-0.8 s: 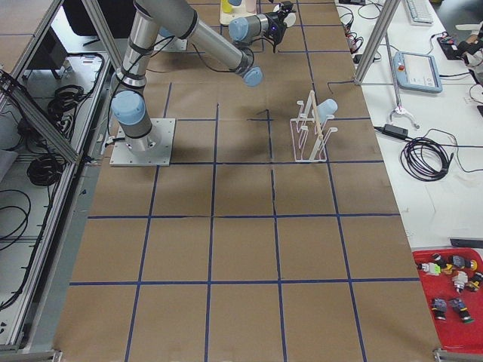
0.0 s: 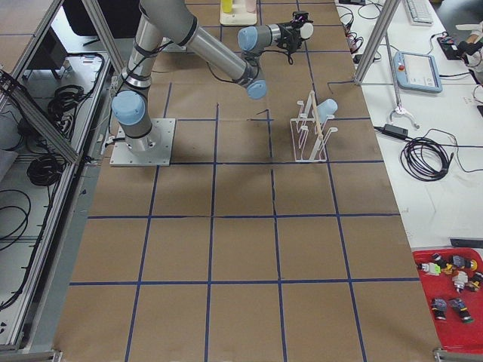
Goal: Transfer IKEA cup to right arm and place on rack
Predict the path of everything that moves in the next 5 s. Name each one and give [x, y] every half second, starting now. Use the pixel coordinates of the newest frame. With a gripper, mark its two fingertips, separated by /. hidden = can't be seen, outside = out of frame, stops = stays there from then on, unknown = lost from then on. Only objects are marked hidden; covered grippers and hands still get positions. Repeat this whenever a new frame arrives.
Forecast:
white cup: [305, 32] [319, 46] [327, 67] [333, 90] [338, 109] [339, 117] [338, 121] [336, 126] [332, 134] stops
robot's left gripper: outside [301, 3]/[299, 7] outside/[288, 5] outside outside outside stops
robot's right gripper: [314, 23]/[310, 38] [327, 37]/[328, 53] [335, 55]/[340, 68] [342, 79]/[348, 91] [347, 100]/[351, 112] [350, 109]/[353, 121] [348, 114]/[352, 126] [346, 115]/[350, 128] [344, 112]/[349, 129] [345, 109]/[350, 127] [345, 90]/[350, 109]

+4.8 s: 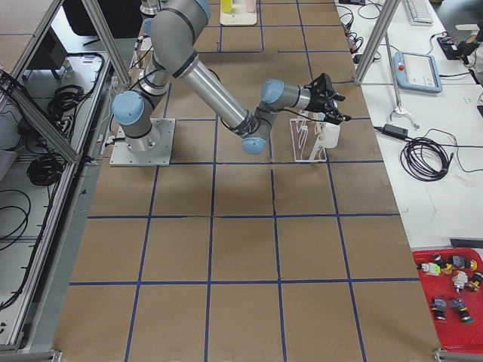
robot's right gripper: [346, 99]/[351, 118] [338, 80]/[341, 99] [312, 64]/[314, 82] [280, 57]/[282, 74] [255, 47]/[255, 64] [242, 43]/[243, 59] [237, 41]/[237, 57] [236, 41]/[237, 56] [240, 41]/[241, 56] stops

